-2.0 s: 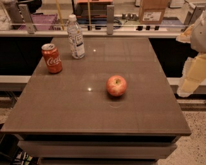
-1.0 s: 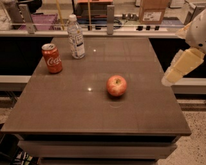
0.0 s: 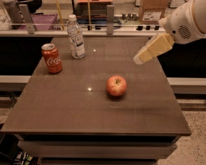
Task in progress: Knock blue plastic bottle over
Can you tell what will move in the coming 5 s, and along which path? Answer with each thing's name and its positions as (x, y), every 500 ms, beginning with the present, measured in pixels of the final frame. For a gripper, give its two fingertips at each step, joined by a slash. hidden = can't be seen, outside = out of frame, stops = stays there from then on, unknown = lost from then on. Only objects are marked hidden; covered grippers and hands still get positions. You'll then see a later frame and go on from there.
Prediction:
robot gripper: (137, 61)/(140, 54) (132, 55)/(135, 47) (130, 54)/(134, 47) (116, 54)/(121, 47) (104, 54)/(108, 46) (94, 51)/(99, 45) (88, 48)/(94, 42) (84, 47)/(89, 40) (78, 45)/(83, 38) (73, 44)/(79, 37) (70, 42)/(75, 35)

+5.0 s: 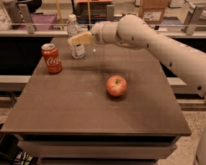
clear plastic water bottle: (76, 39) (76, 39) (76, 39) (76, 39) (76, 39) (76, 39) (75, 39) (77, 38) (83, 36) (89, 33) (95, 31)
robot gripper: (70, 42)/(75, 35) (67, 41)/(73, 34) (63, 39)/(69, 33) (64, 37)/(69, 32) (65, 34)/(69, 31) (66, 34)/(68, 31) (65, 34)/(68, 31) (67, 33)/(70, 30) (73, 31)/(76, 28) (79, 29)/(82, 26) (84, 28)/(87, 25)

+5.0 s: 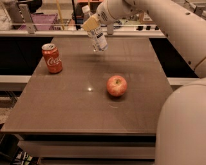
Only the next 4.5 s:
clear plastic water bottle: (95, 31) (95, 33) (93, 38) (92, 41) (92, 45) (91, 47) (89, 49) (88, 51) stops
robot gripper: (84, 28)/(87, 25) (82, 32)/(85, 29) (79, 37)/(83, 33) (79, 41)/(82, 36) (79, 45)/(82, 40) (77, 48)/(81, 43) (76, 52)/(79, 46) (73, 53)/(77, 47) (73, 54)/(76, 48) (72, 54)/(75, 48)

